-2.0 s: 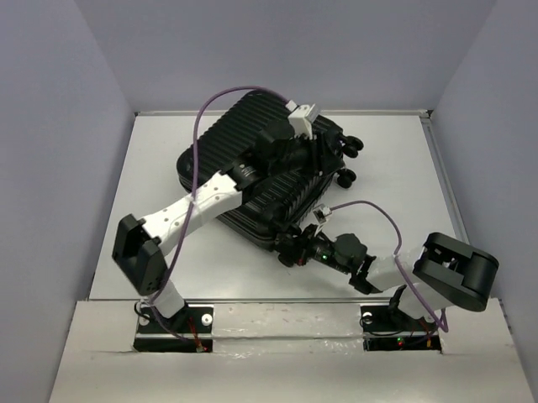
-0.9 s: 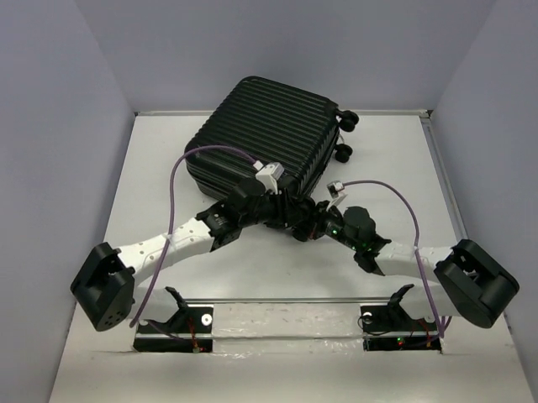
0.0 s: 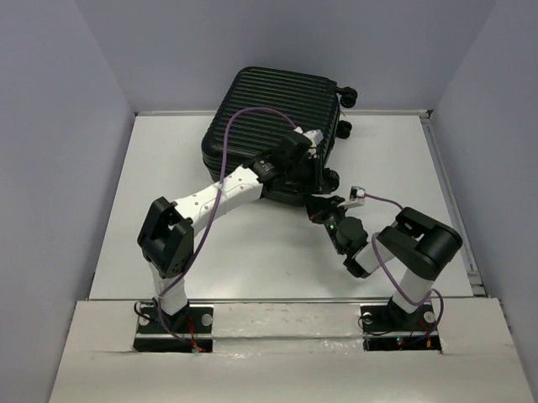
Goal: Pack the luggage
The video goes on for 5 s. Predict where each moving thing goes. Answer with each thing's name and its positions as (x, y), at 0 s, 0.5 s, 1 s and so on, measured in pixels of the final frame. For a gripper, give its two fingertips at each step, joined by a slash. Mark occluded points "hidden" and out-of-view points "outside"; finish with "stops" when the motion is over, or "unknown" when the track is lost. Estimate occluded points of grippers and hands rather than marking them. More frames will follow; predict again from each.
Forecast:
black ribbed hard-shell suitcase: (273, 135) (282, 137) (285, 137) stops
robot's left gripper: (325, 190)/(331, 190) (347, 164)/(353, 164) (350, 146)/(361, 147) (259, 177)/(273, 178) (256, 201)/(270, 202) (261, 201)/(274, 202) (264, 202)/(276, 204) (264, 202)/(276, 203) (268, 204)/(279, 205) (302, 187)/(313, 189) (354, 172)/(365, 174)
robot's right gripper: (302, 196)/(302, 196) (273, 222)/(273, 222) (274, 239)/(274, 239) (329, 206)/(338, 206) (343, 196)/(355, 197) (328, 202)/(339, 199) (335, 199)/(347, 196) (334, 188)/(344, 186) (334, 185)/(336, 185) (335, 187)/(335, 187) (340, 196)/(340, 196)

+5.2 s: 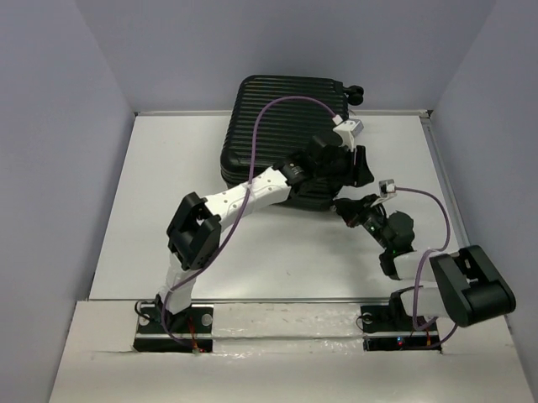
black ribbed hard-shell suitcase: (287, 141) (285, 142) (285, 142) (285, 142) (285, 142) (284, 141) (282, 140) (282, 140) (283, 140) (281, 138) (277, 134)
robot's left gripper: (361, 175)/(372, 178) (345, 173)/(359, 177) (286, 191)/(303, 194) (219, 189)/(237, 186) (218, 195)/(236, 193) (218, 195)/(235, 194) (231, 194)/(247, 194) (320, 194)/(338, 198) (343, 185)/(362, 187) (347, 182)/(366, 183) (342, 180)/(361, 183)
robot's right gripper: (333, 200)/(333, 200) (333, 201)/(333, 201) (329, 204)/(329, 204) (324, 204)/(328, 202) (328, 201)/(337, 199) (321, 202)/(329, 198) (323, 197)/(323, 197) (323, 200)/(323, 200) (324, 201)/(324, 201) (327, 202)/(327, 202) (316, 200)/(316, 200)

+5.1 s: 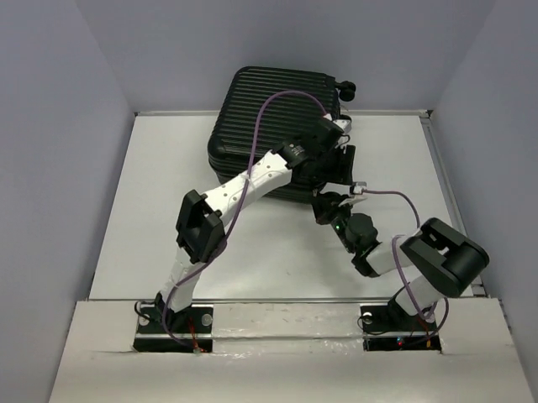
black ribbed hard-shell suitcase: (276, 133) (269, 135) (263, 140) (266, 142) (268, 142) (288, 151) (309, 162) (283, 163) (264, 164) (255, 166) (257, 165)
robot's left gripper: (335, 180)/(353, 183) (343, 175)/(366, 181) (348, 149)/(373, 154) (178, 130)/(203, 119) (191, 147)/(207, 135) (220, 149)/(239, 142) (242, 188)/(261, 186) (220, 177)/(243, 172) (200, 189)/(225, 185) (187, 195)/(212, 189) (195, 194)/(219, 189)
robot's right gripper: (308, 197)/(308, 197) (302, 204)/(302, 204) (281, 213)/(281, 213) (293, 219)/(312, 212) (304, 185)/(328, 183) (345, 162)/(347, 163) (372, 161)/(392, 169) (338, 144)/(355, 147) (313, 125)/(330, 125) (297, 212)/(299, 209) (309, 216)/(316, 212)

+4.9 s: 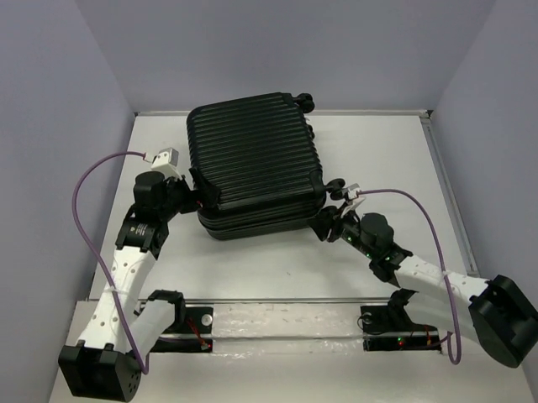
black ribbed hard-shell suitcase: (256, 165) (257, 165) (258, 164) (258, 164) (286, 166) (299, 168) (315, 172) (318, 173) (318, 173) (299, 179) (277, 185)
robot's left gripper: (195, 194)/(219, 189) (196, 194)/(220, 189) (196, 194)/(220, 189) (198, 193)/(221, 189) (230, 195)/(251, 192) (242, 205)/(261, 201) (248, 168)/(273, 166) (236, 97)/(261, 89) (246, 117)/(264, 108) (249, 141)/(266, 131) (197, 179)/(213, 163)
robot's right gripper: (307, 218)/(314, 214) (314, 213)/(322, 210) (312, 219)/(321, 216) (311, 215)/(311, 215) (243, 244)/(243, 244) (257, 244)/(257, 244) (291, 259)/(303, 249) (325, 251)/(325, 251) (345, 241)/(345, 241) (369, 210)/(369, 210) (341, 186)/(341, 186)

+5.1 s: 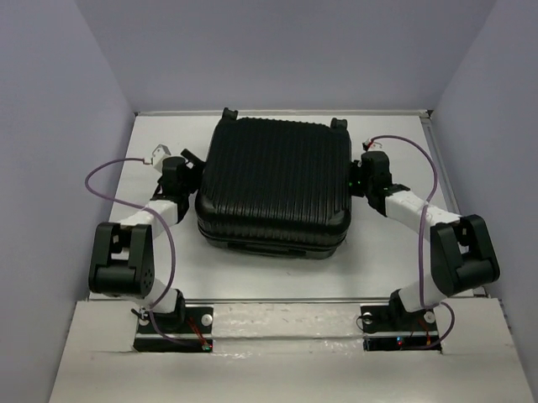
black ribbed hard-shell suitcase: (274, 186) (270, 180) (260, 177) (243, 177) (243, 177) (243, 177) (241, 177) (247, 168) (256, 161) (266, 155) (267, 155)
robot's left gripper: (195, 181)/(211, 165) (187, 171)/(205, 155) (174, 174)/(185, 154) (149, 140)/(165, 121) (215, 204)/(230, 206) (181, 197)/(208, 190) (206, 212)/(227, 211) (253, 227)/(274, 228) (268, 218)/(289, 220) (250, 190)/(273, 188) (171, 130)/(191, 117)
robot's right gripper: (339, 183)/(340, 183) (336, 167)/(344, 169) (324, 169)/(334, 171) (322, 159)/(323, 159) (317, 234)/(323, 228) (308, 237)/(312, 229) (302, 234)/(302, 233) (303, 229)/(303, 229) (274, 240)/(274, 240) stops

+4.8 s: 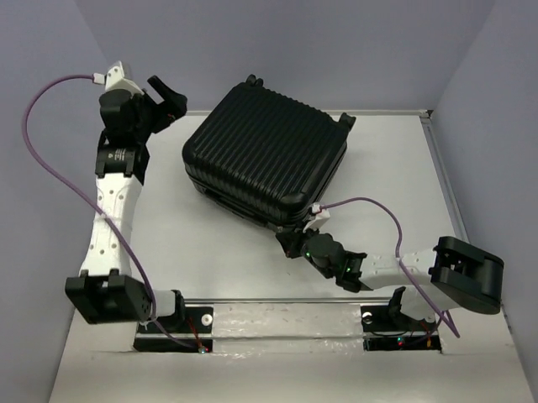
black ribbed hard-shell suitcase: (266, 154) (267, 156) (267, 157) (266, 158) (274, 162) (268, 149) (277, 170) (275, 165) stops
robot's left gripper: (163, 112)/(187, 99) (188, 133)/(205, 123) (207, 134)/(218, 130) (194, 160)/(209, 154) (220, 192)/(233, 185) (255, 207)/(255, 207) (255, 169)/(271, 163) (179, 150)/(197, 135) (189, 147)/(205, 132) (188, 142)/(202, 126) (192, 137)/(202, 124)
robot's right gripper: (275, 235)/(275, 235) (273, 238)/(273, 238) (275, 236)/(275, 236) (302, 215)/(302, 215) (261, 231)/(261, 231) (252, 224)/(252, 224) (278, 243)/(278, 243) stops

